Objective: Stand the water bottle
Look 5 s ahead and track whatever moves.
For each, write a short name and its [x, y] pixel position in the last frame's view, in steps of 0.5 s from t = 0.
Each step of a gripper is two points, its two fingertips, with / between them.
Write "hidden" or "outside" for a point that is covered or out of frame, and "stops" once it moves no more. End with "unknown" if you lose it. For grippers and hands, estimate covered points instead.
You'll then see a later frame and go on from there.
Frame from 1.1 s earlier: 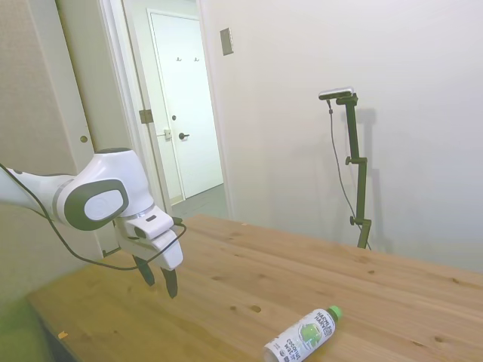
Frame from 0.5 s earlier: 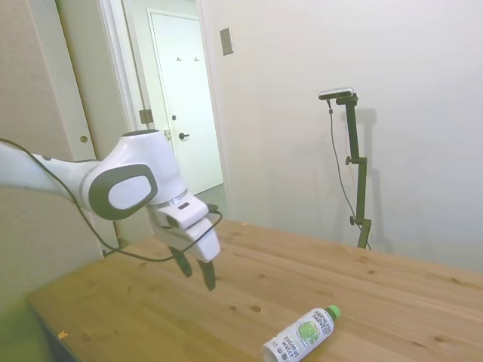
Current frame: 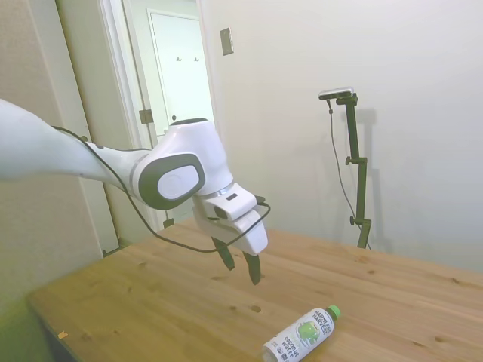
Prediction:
white coconut water bottle with green cap: [300, 336] [300, 336] [300, 336] [300, 336] [300, 336] [300, 336] [299, 324] [297, 306] [285, 271] [307, 252] [318, 243]
gripper: [257, 281]/[234, 268] [328, 295]/[302, 280] [349, 313]/[322, 298] [349, 322]/[321, 307] [349, 328]/[322, 313] [349, 328]/[324, 314] [339, 323]/[330, 318] [334, 286]/[327, 282] [311, 232]/[306, 228] [341, 219]/[337, 214] [333, 218]/[331, 214]

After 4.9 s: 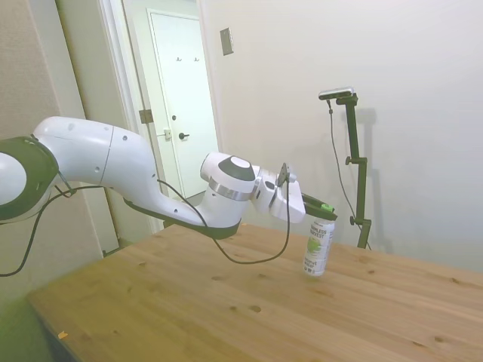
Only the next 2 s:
white coconut water bottle with green cap: [319, 242] [314, 249] [303, 251] stops
gripper: [337, 212]/[335, 208] [327, 223]/[325, 219] [327, 226]/[325, 220] [317, 223]/[310, 213] [274, 224]/[264, 212]

